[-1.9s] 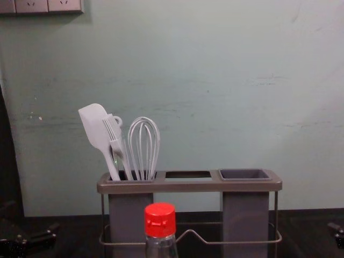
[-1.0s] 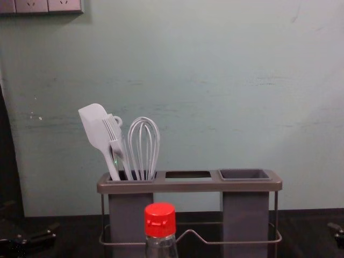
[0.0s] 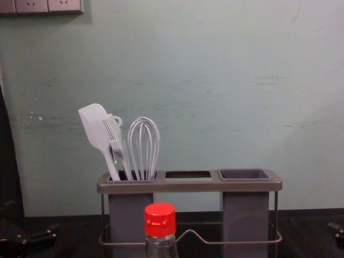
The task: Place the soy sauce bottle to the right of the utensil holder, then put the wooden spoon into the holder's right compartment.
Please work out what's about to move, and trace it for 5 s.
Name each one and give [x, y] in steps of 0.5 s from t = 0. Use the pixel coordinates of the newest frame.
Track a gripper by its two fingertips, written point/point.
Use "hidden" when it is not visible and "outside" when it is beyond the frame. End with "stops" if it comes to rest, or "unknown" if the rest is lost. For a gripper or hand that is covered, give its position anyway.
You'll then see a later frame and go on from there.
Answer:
right gripper: [330, 226]/[343, 202] [330, 226]/[343, 202] [331, 225]/[343, 201] outside outside outside [260, 257]/[276, 235] [199, 257]/[227, 229] [162, 255]/[195, 214] [151, 250]/[182, 212] [140, 246]/[170, 209]

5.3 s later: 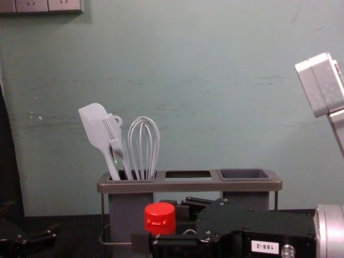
soy sauce bottle with red cap: [161, 234] [161, 234] [163, 231] [227, 224] [294, 222] [336, 221] [328, 214] [316, 212] [311, 211] [311, 214] [310, 216]
right gripper: [134, 243]/[162, 208] [141, 233]/[155, 214] [144, 229]/[158, 210] [208, 208]/[223, 190] [284, 194]/[294, 179] [336, 185]/[343, 174] [323, 173]/[334, 164] [305, 172]/[316, 163] [298, 171]/[309, 163] [295, 173]/[314, 163] [291, 175]/[319, 162]

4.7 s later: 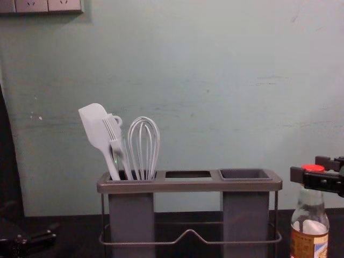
right gripper: [292, 175]/[317, 162] [291, 176]/[320, 162] [298, 167]/[327, 154] [307, 158]/[333, 143] [310, 163]/[326, 142] [295, 225]/[309, 211] outside outside outside outside outside

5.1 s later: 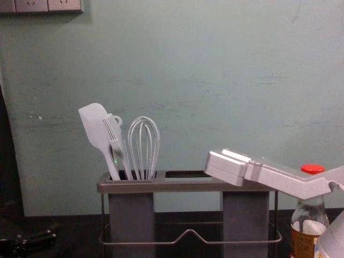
wooden spoon: hidden hidden hidden hidden hidden hidden hidden [230, 248] [239, 221] [248, 174] [246, 117]
right gripper: outside outside outside outside outside outside outside [211, 257]/[232, 257] [208, 222]/[231, 206] [209, 155]/[234, 132] [210, 81]/[236, 65]

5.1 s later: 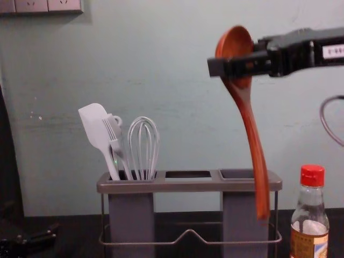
wooden spoon: [244, 105] [238, 68] [228, 82] [228, 96] [236, 110] [242, 127] [244, 141] [241, 149] [239, 158] [233, 162] [226, 162]
right gripper: [210, 68]/[236, 54] [209, 35]/[231, 27] [200, 54]/[221, 45] [200, 68]/[221, 58] [207, 82]/[228, 71] [218, 102]/[239, 88] [224, 119]/[245, 104] [222, 130]/[244, 114] [221, 141]/[243, 124] [220, 149]/[245, 130] [229, 153]/[261, 132]

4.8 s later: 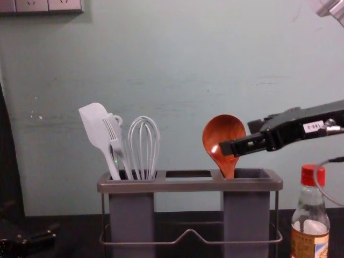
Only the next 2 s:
right gripper: [221, 149]/[249, 128] [240, 159]/[278, 137] [255, 195]/[302, 172] [265, 215]/[316, 195] [269, 219]/[321, 199]

